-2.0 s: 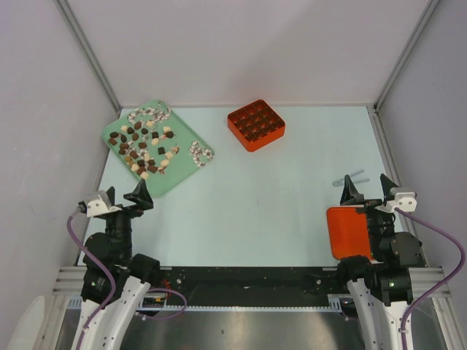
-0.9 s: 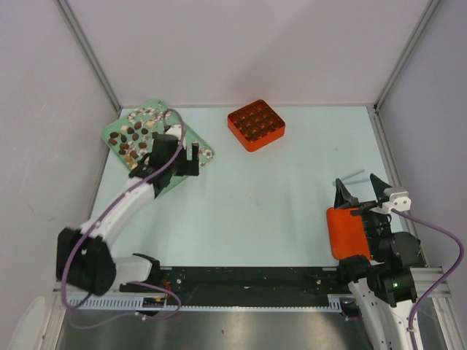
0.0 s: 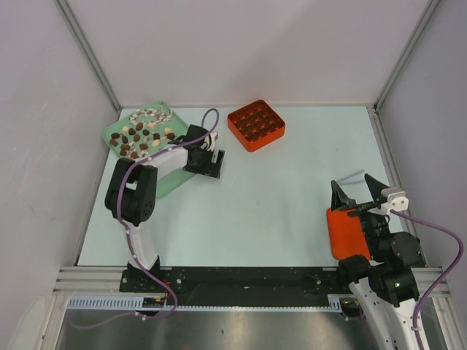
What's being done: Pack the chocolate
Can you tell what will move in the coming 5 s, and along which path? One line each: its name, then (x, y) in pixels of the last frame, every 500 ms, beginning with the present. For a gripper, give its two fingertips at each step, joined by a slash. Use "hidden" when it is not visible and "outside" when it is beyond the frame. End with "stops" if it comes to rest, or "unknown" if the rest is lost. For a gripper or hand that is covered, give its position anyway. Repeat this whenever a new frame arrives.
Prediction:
green floral tray: (158, 149) (184, 174) (210, 203) stops
orange compartment box: (256, 125) (256, 125) (256, 125) (256, 125) (256, 125) (257, 127) (260, 130) (268, 145) (274, 170) (277, 182) (277, 182)
robot's left gripper: (200, 173)/(220, 177) (227, 205)/(246, 215) (243, 242)/(260, 255) (201, 179)/(222, 184) (164, 177)/(190, 178) (160, 177)/(185, 177) stops
robot's right gripper: (333, 180)/(364, 173) (334, 179)/(365, 173) (332, 179)/(362, 172) (298, 154)/(323, 149) (270, 135)/(290, 130) (250, 130)/(267, 122) (255, 140)/(271, 131) (266, 160)/(283, 151) (268, 193)/(286, 183) (272, 189)/(293, 181) (328, 159)/(351, 171)

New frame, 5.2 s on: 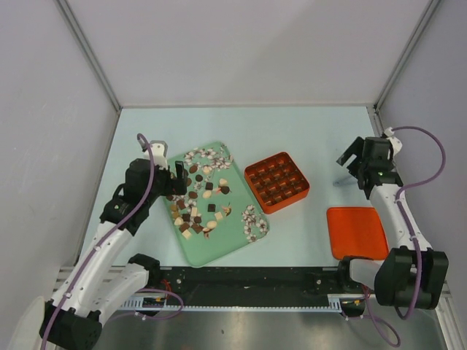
pale blue tongs: (351, 179) (351, 179) (351, 179) (351, 179) (345, 176) (315, 165) (271, 175) (244, 188) (239, 192) (239, 196) (239, 197)
robot's left gripper: (160, 176)/(186, 178) (160, 176)/(186, 178) (161, 176)/(187, 178) (162, 177)/(188, 179) (163, 177)/(189, 179) (170, 178)/(194, 181) (205, 177)/(224, 178) (222, 180)/(237, 177) (227, 183)/(234, 179) (230, 183)/(231, 182) (231, 188)/(231, 188)
robot's right gripper: (344, 159)/(365, 175) (351, 171)/(367, 189) (347, 174)/(357, 186) (345, 175)/(354, 183) (347, 178)/(347, 178) (317, 163)/(317, 163) (265, 180)/(265, 180) (240, 193)/(240, 193) (237, 194)/(237, 194) (235, 196)/(235, 196) (234, 203)/(245, 194)

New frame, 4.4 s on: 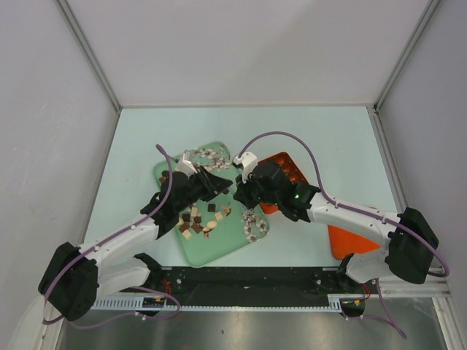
pale blue tongs: (239, 195) (239, 196) (239, 198) (239, 197) (237, 196) (235, 202) (235, 209) hidden hidden (229, 223) (228, 223)
robot's left gripper: (230, 183)/(232, 182) (231, 188)/(231, 188) (232, 185)/(232, 185) (231, 183)/(231, 183) (230, 183)/(230, 183) (205, 177)/(214, 166) (156, 148)/(183, 144) (146, 155)/(174, 152) stops
robot's right gripper: (235, 195)/(235, 195) (234, 203)/(243, 195) (230, 209)/(244, 195) (230, 203)/(241, 193) (235, 198)/(238, 196) (234, 206)/(237, 204) (233, 216)/(236, 214) (232, 221)/(235, 219) (233, 223)/(236, 220) (231, 224)/(235, 221) (229, 224)/(236, 220)

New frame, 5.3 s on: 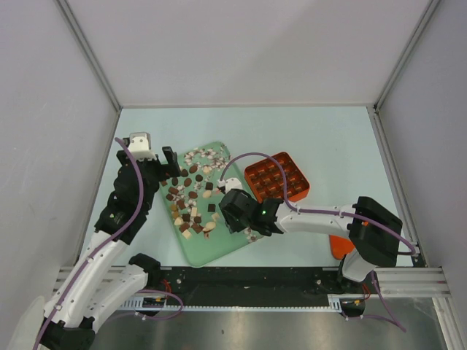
pale blue tongs: (228, 224) (228, 226) (228, 229) (228, 229) (227, 228) (229, 222) (229, 214) (228, 213) (227, 210) (227, 205) (227, 203)
robot's left gripper: (146, 155)/(174, 153) (146, 156)/(174, 153) (146, 156)/(174, 153) (147, 156)/(175, 154) (152, 157)/(179, 155) (177, 176)/(199, 176) (203, 198)/(217, 195) (215, 199)/(221, 197) (217, 198)/(218, 197) (215, 195)/(216, 194) (216, 193)/(217, 191)
robot's right gripper: (227, 224)/(234, 220) (224, 224)/(232, 220) (222, 224)/(229, 220) (227, 227)/(233, 224) (230, 226)/(230, 226) (230, 218)/(230, 218) (231, 209)/(231, 209) (230, 209)/(230, 209) (230, 208)/(231, 207) (222, 212)/(239, 201) (220, 210)/(234, 200)

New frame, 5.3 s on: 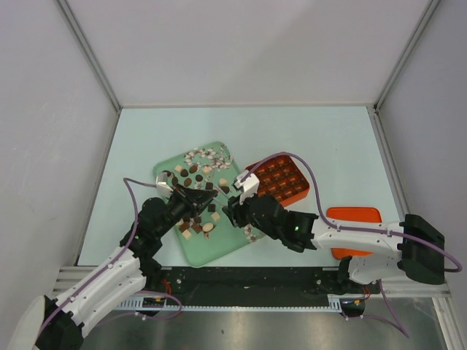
pale blue tongs: (227, 203) (226, 206) (228, 217) (225, 218) (222, 219) (223, 221) hidden hidden hidden hidden hidden
robot's left gripper: (216, 192)/(216, 191) (194, 183)/(205, 174) (152, 148)/(180, 145) (145, 159)/(173, 155) stops
robot's right gripper: (223, 208)/(230, 203) (228, 213)/(232, 210) (229, 222)/(232, 218) (227, 225)/(231, 222) (220, 228)/(224, 225) (230, 229)/(233, 227) (235, 226)/(238, 223) (233, 222)/(237, 217) stops

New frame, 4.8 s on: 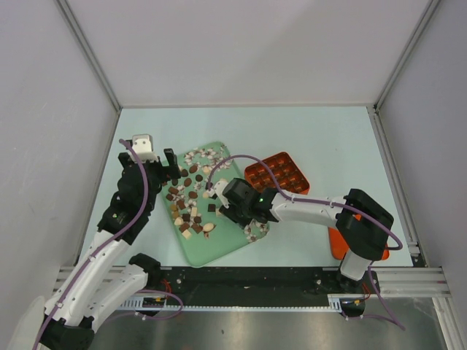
robot's right gripper: (236, 222)/(240, 215) (234, 222)/(238, 216) (234, 220)/(235, 218) (235, 217)/(237, 215) (243, 200)/(245, 199) (224, 216)/(226, 214) (227, 219)/(229, 217) (240, 219)/(242, 217) (234, 226)/(236, 224) (240, 224)/(241, 222) (245, 223)/(246, 221)

